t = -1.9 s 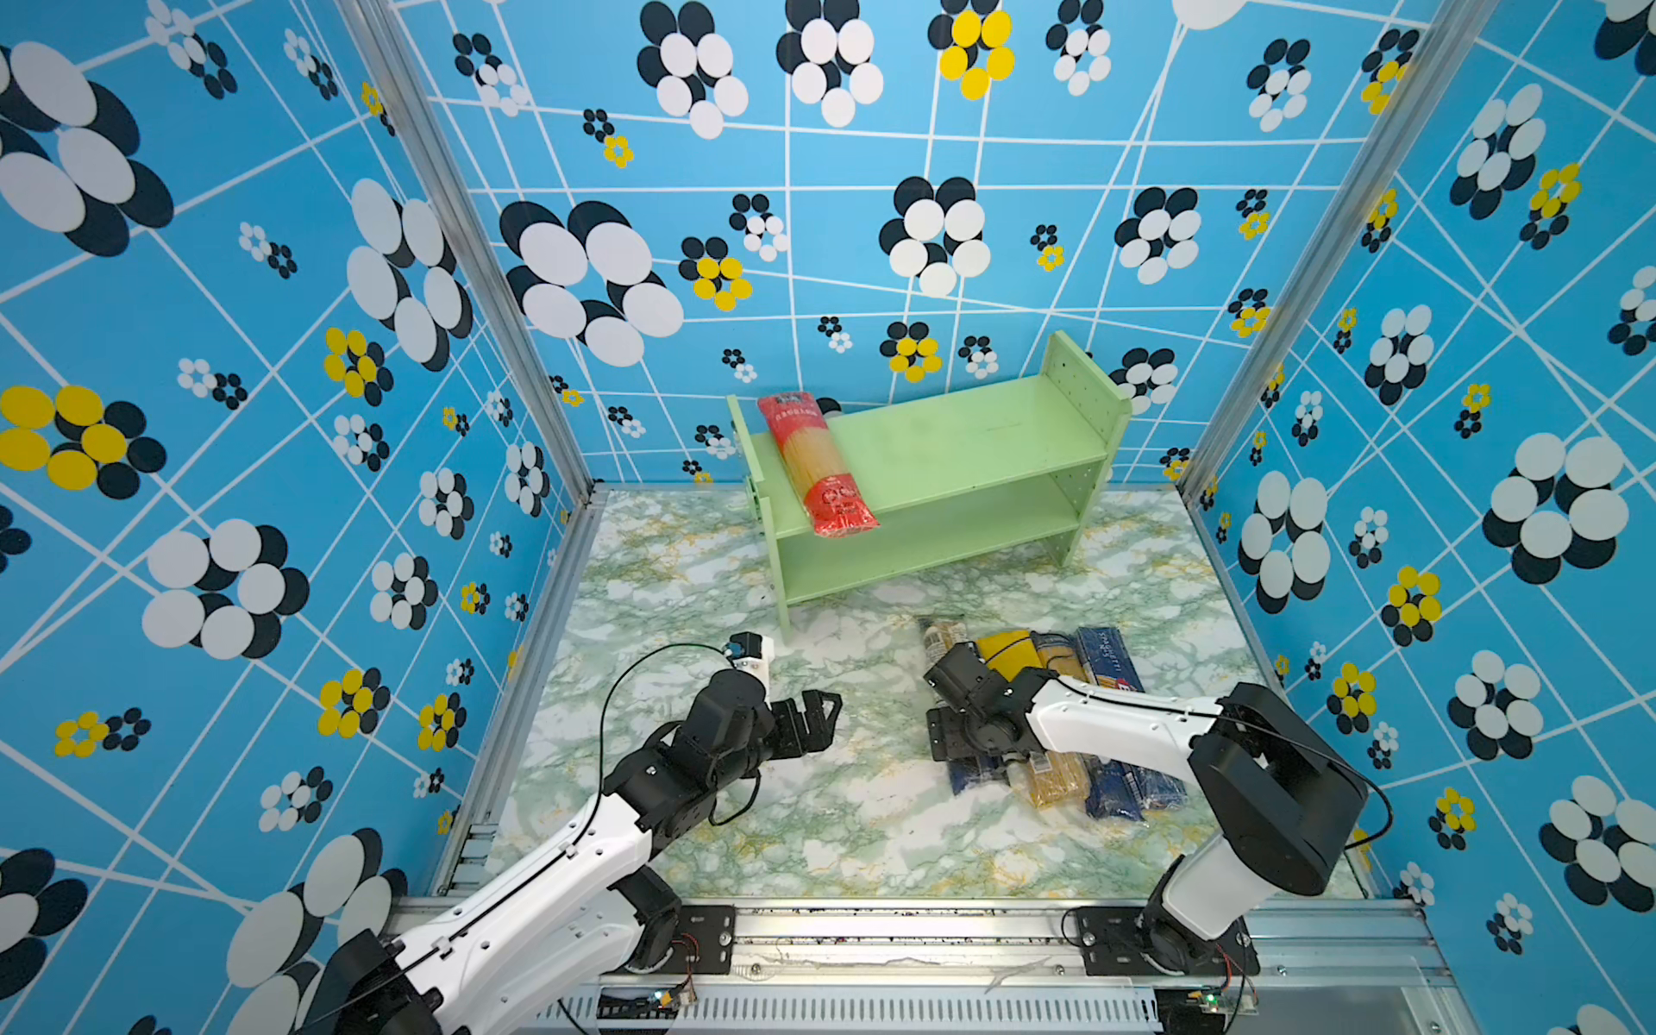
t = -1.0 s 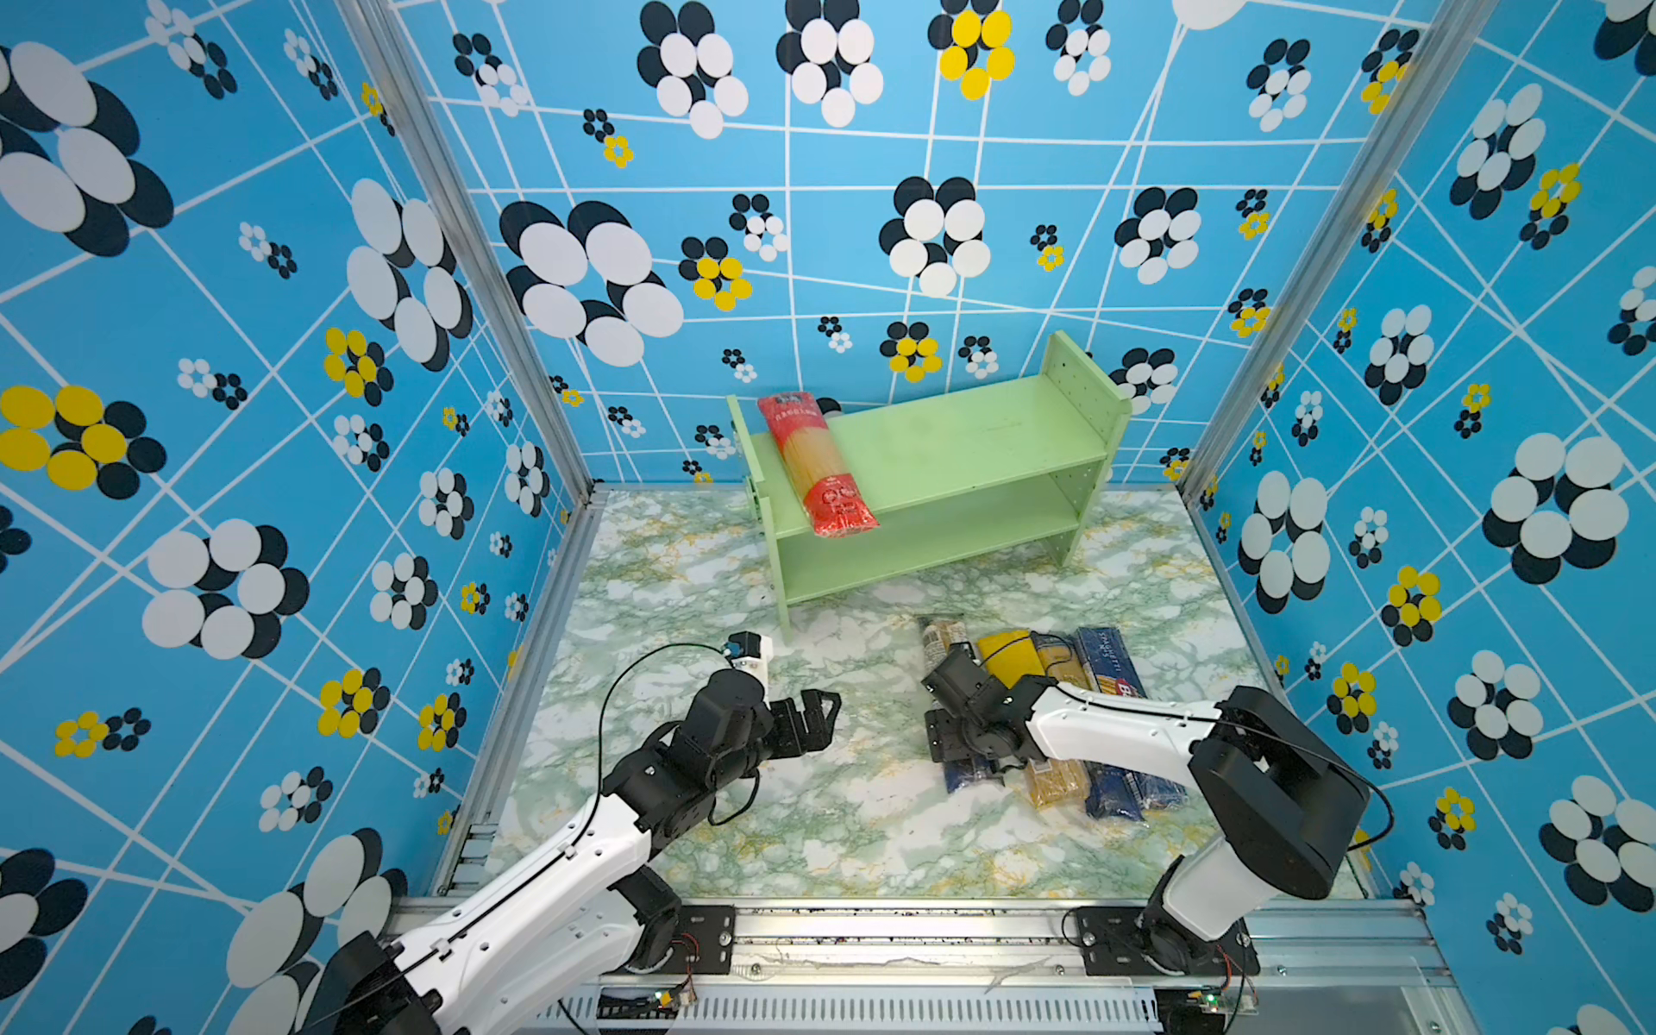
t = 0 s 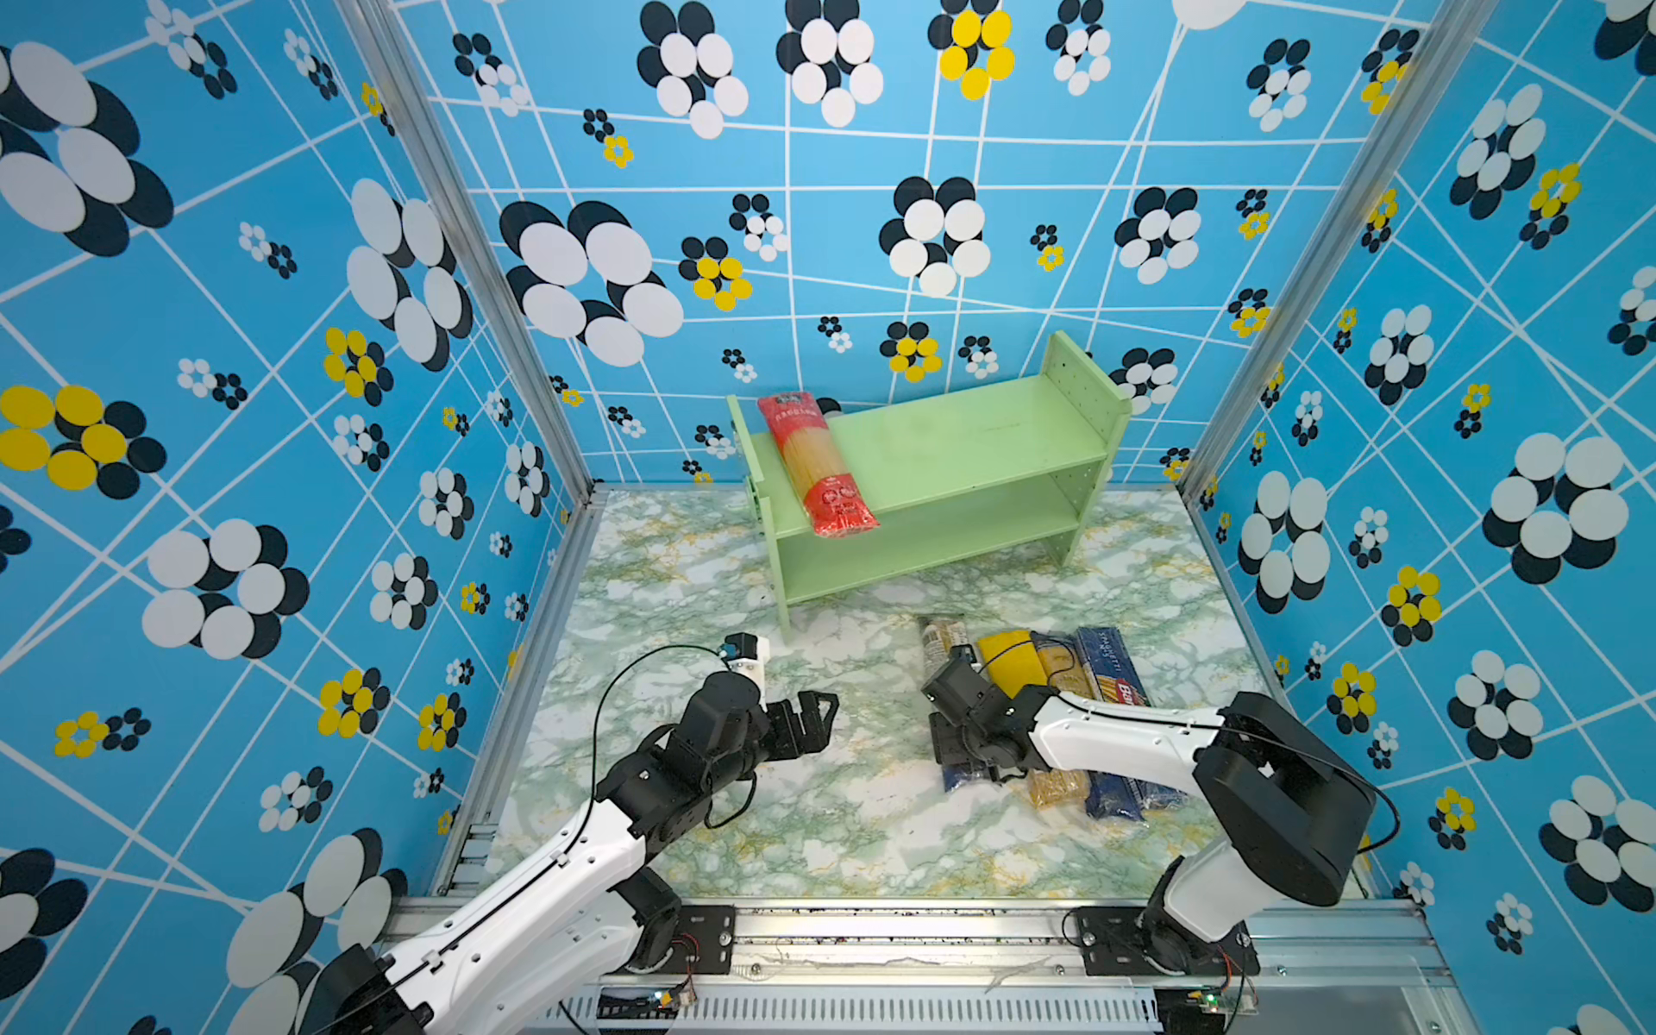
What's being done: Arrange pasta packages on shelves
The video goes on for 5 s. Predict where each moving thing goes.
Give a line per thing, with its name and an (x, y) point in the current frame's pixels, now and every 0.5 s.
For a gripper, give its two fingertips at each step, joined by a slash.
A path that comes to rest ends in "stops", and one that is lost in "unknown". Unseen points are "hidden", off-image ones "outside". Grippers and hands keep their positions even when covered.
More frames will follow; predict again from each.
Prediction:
clear and dark blue spaghetti pack: (960, 701) (957, 701) (955, 701) (954, 703) (952, 706) (961, 711) (977, 702) (987, 677) (1004, 647) (1020, 600) (1015, 537)
robot's right gripper: (938, 739)/(981, 733) (943, 738)/(972, 733) (943, 740)/(969, 735) (943, 742)/(968, 737) (947, 746)/(969, 740) (961, 748)/(983, 741) (977, 733)/(1000, 727) (987, 705)/(1010, 699) (1008, 686)/(1032, 679) (1027, 644)/(1052, 636) (1027, 588)/(1053, 580)

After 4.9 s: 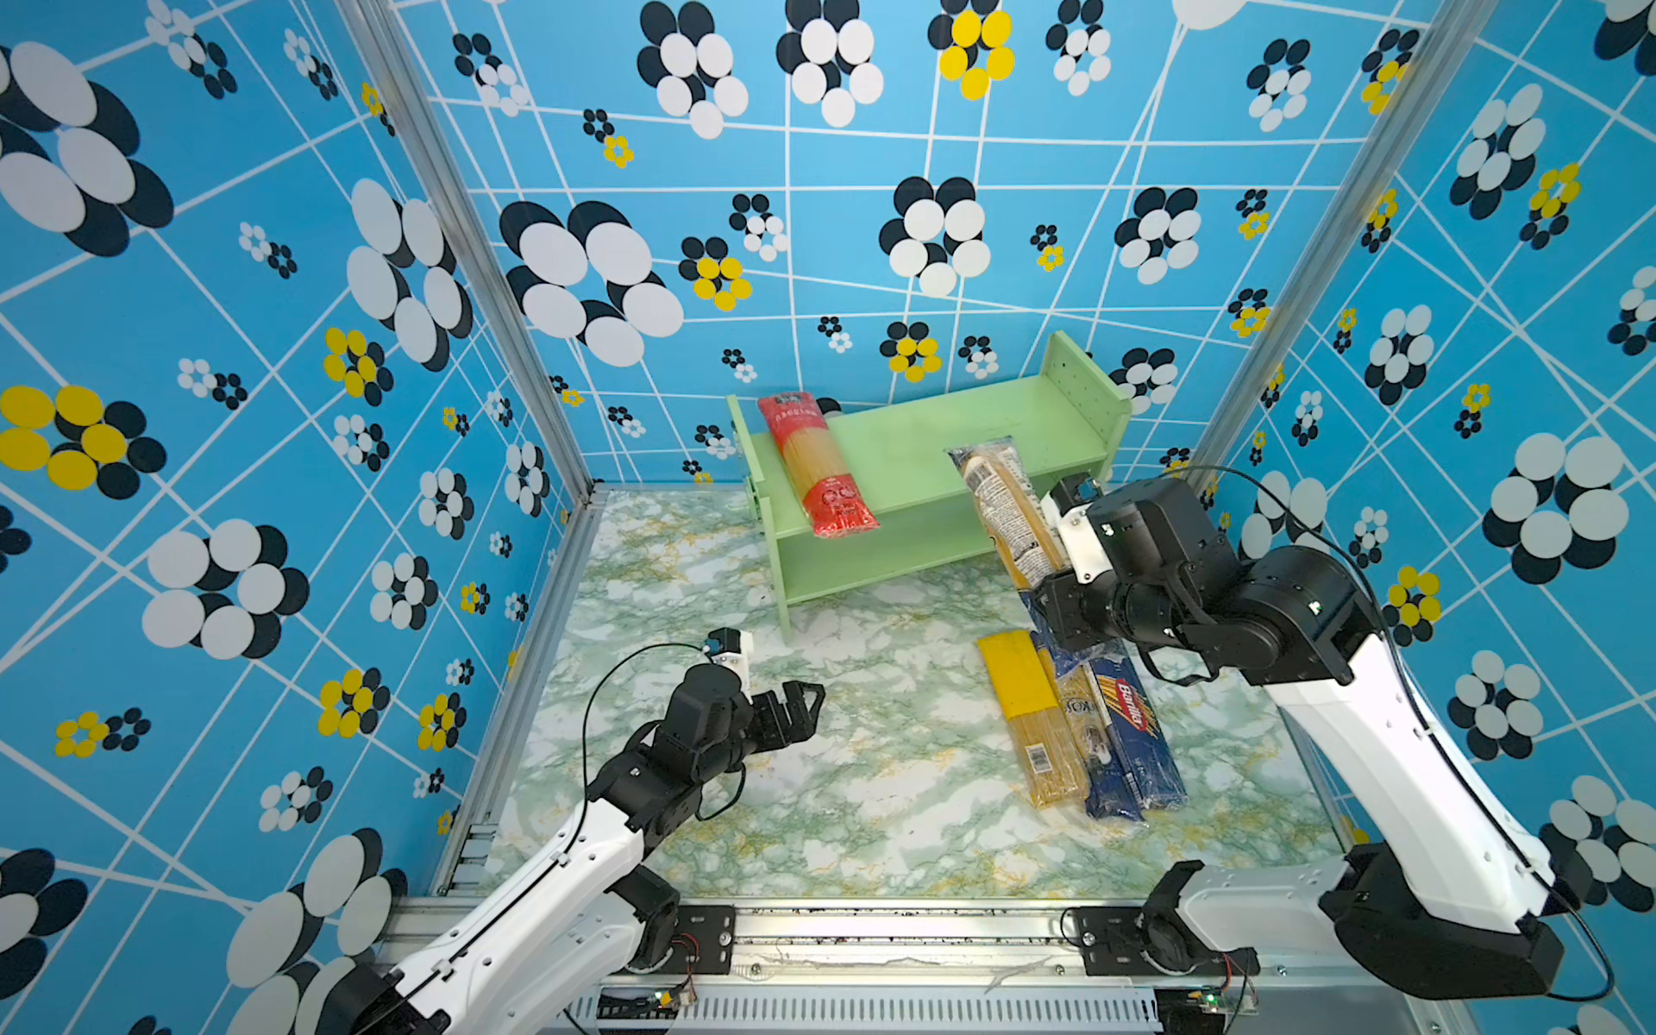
clear and dark blue spaghetti pack: (1022, 546) (986, 499) (960, 461) (953, 451) (946, 440) (939, 442) (934, 447) (935, 439) (936, 434) stops
robot's right gripper: (1033, 598)/(1059, 590) (992, 537)/(1017, 529) (963, 491)/(987, 485) (957, 486)/(981, 480) (953, 472)/(976, 466) (944, 473)/(967, 466) (938, 485)/(959, 478) (941, 471)/(962, 465) (943, 464)/(964, 459) (938, 458)/(959, 453) (932, 457)/(953, 454)

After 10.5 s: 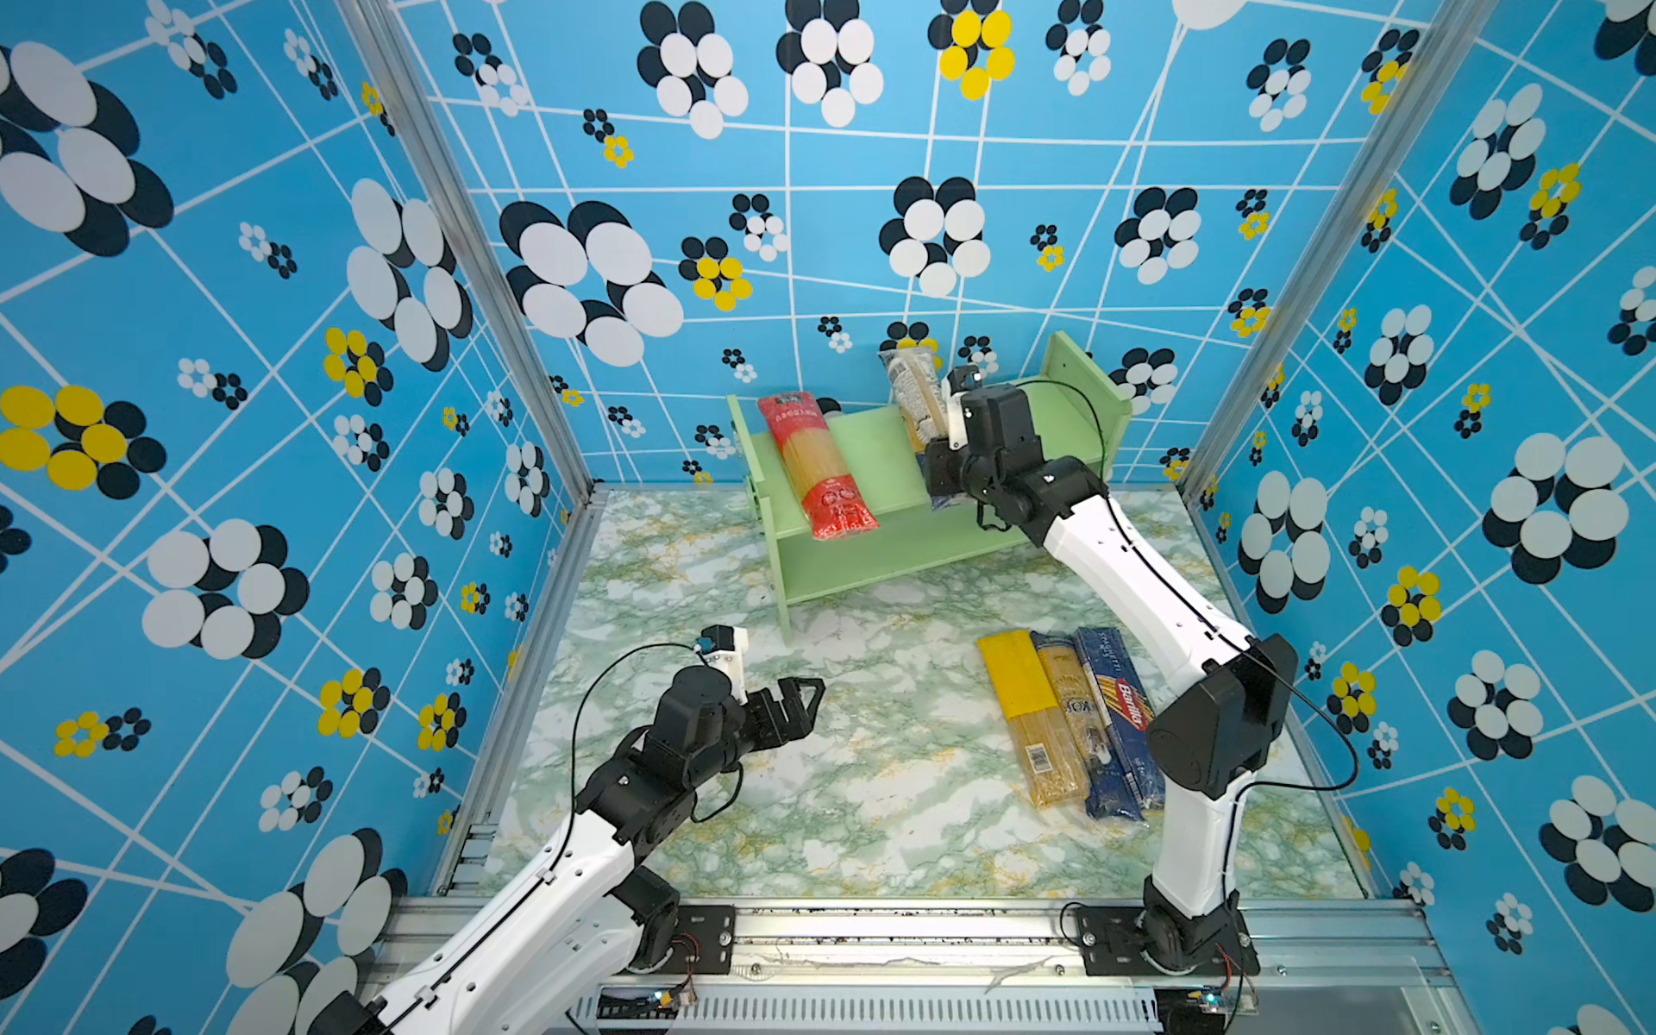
robot's right gripper: (928, 453)/(947, 450) (927, 453)/(948, 450) (925, 453)/(948, 450) (925, 454)/(948, 450) (924, 454)/(949, 451) (921, 457)/(953, 454) (915, 463)/(960, 457) (914, 474)/(972, 463) (930, 463)/(992, 450) (962, 534)/(1028, 525) (993, 682)/(1058, 683)

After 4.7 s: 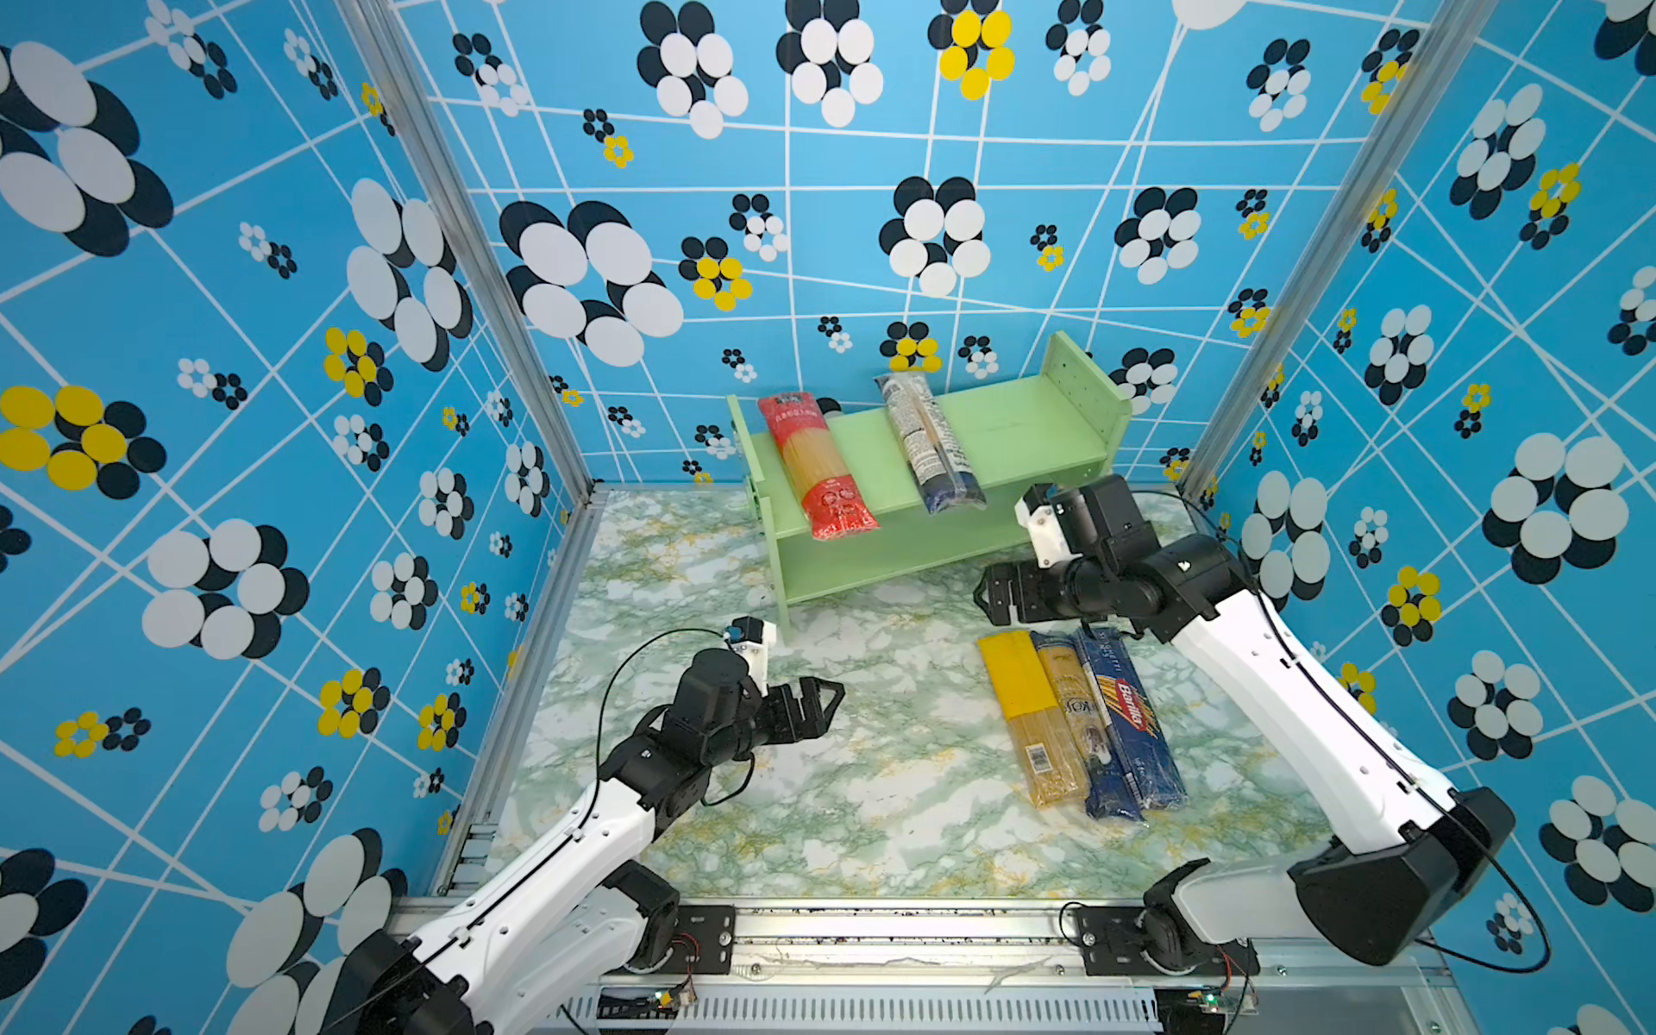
robot's right gripper: (976, 596)/(1042, 590) (1003, 711)/(1068, 716) (1008, 732)/(1074, 739) (1008, 739)/(1075, 744) (1013, 745)/(1080, 747) (1015, 754)/(1083, 751) (1014, 760)/(1081, 755) (1007, 762)/(1073, 757) (1002, 761)/(1067, 756) stops

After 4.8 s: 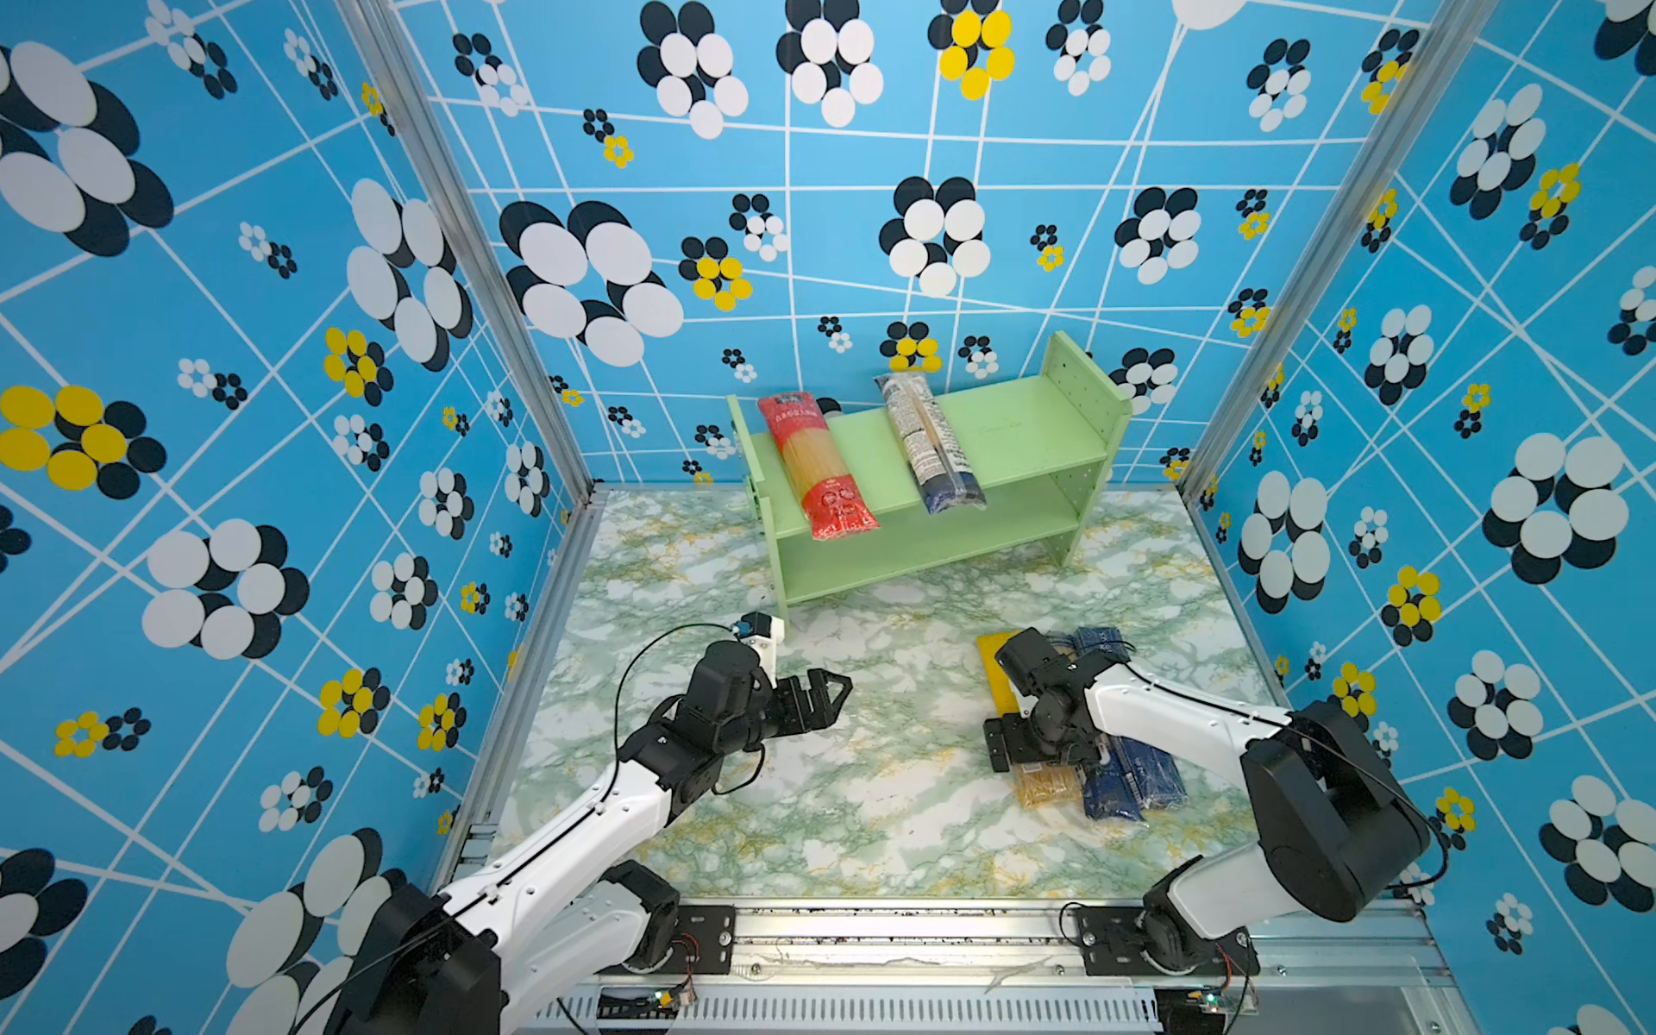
robot's right gripper: (994, 763)/(1057, 757) (989, 762)/(1052, 755) (986, 760)/(1044, 755) (987, 756)/(1039, 753) (987, 752)/(1035, 750) (989, 748)/(1030, 747) stops

